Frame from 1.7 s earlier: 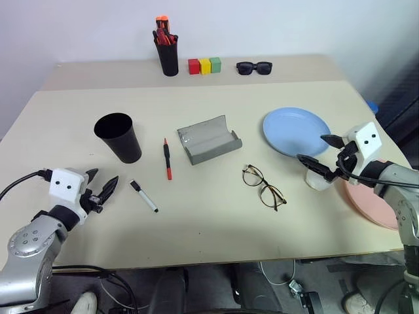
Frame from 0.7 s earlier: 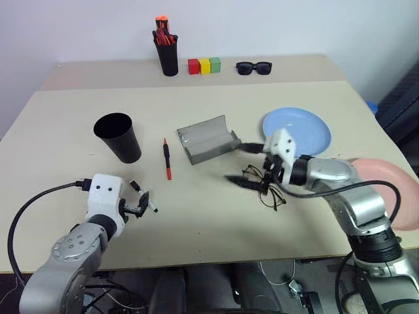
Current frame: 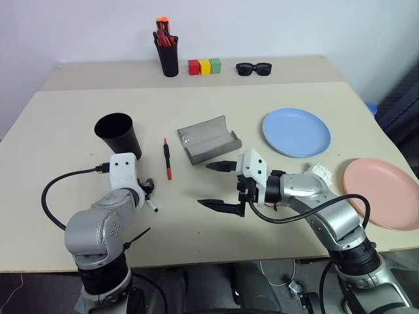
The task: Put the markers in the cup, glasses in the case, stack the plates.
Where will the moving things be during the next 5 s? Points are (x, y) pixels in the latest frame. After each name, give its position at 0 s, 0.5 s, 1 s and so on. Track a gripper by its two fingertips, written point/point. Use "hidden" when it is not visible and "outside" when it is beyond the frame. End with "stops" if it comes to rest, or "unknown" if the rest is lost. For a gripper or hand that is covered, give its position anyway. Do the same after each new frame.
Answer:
white marker with black cap: (144, 196) (122, 156) (100, 116) (95, 96) hidden hidden (121, 138) (121, 138) (121, 138) hidden hidden
red and black pen: (167, 159) (167, 159) (167, 159) (167, 159) (167, 159) (167, 159) (168, 153) (174, 123) (142, 96) (98, 88) hidden
left gripper: (136, 192)/(143, 189) (116, 146)/(122, 144) (95, 100)/(101, 99) (90, 76)/(96, 77) (102, 92)/(122, 94) (137, 130)/(154, 131) (164, 146)/(172, 147) (173, 111)/(179, 112) (140, 84)/(145, 84) (93, 82)/(100, 82) (101, 95)/(124, 97)
right gripper: (197, 201)/(205, 166) (186, 177)/(199, 145) (175, 154)/(193, 123) (167, 144)/(187, 114) (168, 154)/(187, 122) (185, 163)/(201, 131) (196, 169)/(210, 137) (196, 172)/(210, 139) (186, 167)/(202, 135) (171, 158)/(189, 126) (170, 160)/(188, 127)

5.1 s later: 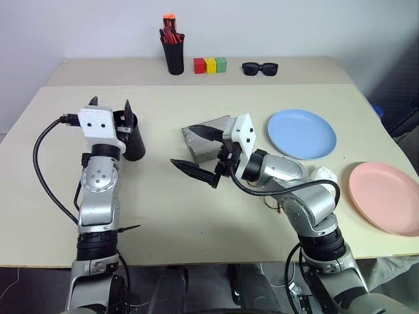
gray glasses case: (214, 139) (214, 139) (213, 145) (209, 152) (208, 162) (206, 166) (205, 167) (204, 167) (204, 167) (204, 167) (204, 173)
round tortoiseshell glasses: (268, 189) (268, 189) (268, 189) (268, 189) (268, 189) (257, 181) (230, 162) (210, 161) (205, 173) (203, 175) (202, 178)
left gripper: (96, 96)/(128, 99) (181, 96)/(206, 116) (196, 127)/(210, 144) (203, 156)/(209, 171) (203, 155)/(207, 174) (192, 159)/(197, 178) (168, 164)/(177, 181) (151, 172)/(163, 187) (158, 165)/(164, 173) (185, 144)/(187, 146) (200, 144)/(202, 147)
right gripper: (170, 160)/(188, 128) (196, 162)/(211, 130) (228, 177)/(242, 147) (254, 191)/(268, 164) (261, 188)/(278, 167) (253, 182)/(267, 167) (228, 164)/(234, 156) (209, 164)/(211, 159) (209, 169)/(208, 153) (228, 182)/(231, 157) (247, 189)/(257, 164)

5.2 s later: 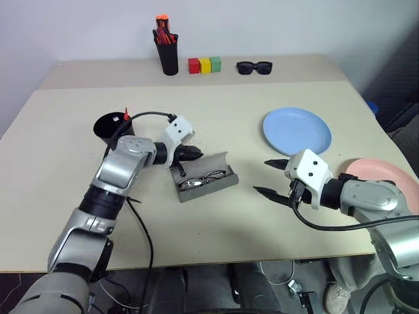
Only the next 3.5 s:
gray glasses case: (204, 177) (207, 183) (207, 183) (211, 183) (208, 183) (211, 183) (211, 183) (204, 183)
blue plate: (297, 132) (297, 132) (297, 132) (338, 117) (380, 180) (393, 196) (395, 199) (382, 192)
crumpled white paper: (319, 177) (319, 177) (319, 177) (325, 180) (320, 177) (324, 179) (384, 170) (367, 190)
left gripper: (201, 151)/(204, 154) (213, 167)/(215, 173) (182, 158)/(185, 163) (191, 156)/(194, 161) (206, 159)/(208, 163) (202, 161)/(205, 166) (202, 158)/(205, 164) (179, 160)/(182, 164)
right gripper: (252, 186)/(264, 162) (268, 152)/(285, 135) (277, 151)/(282, 145) (314, 142)/(318, 137) (333, 176)/(347, 160) (314, 183)/(324, 172) (370, 170)/(377, 164) (326, 149)/(343, 137)

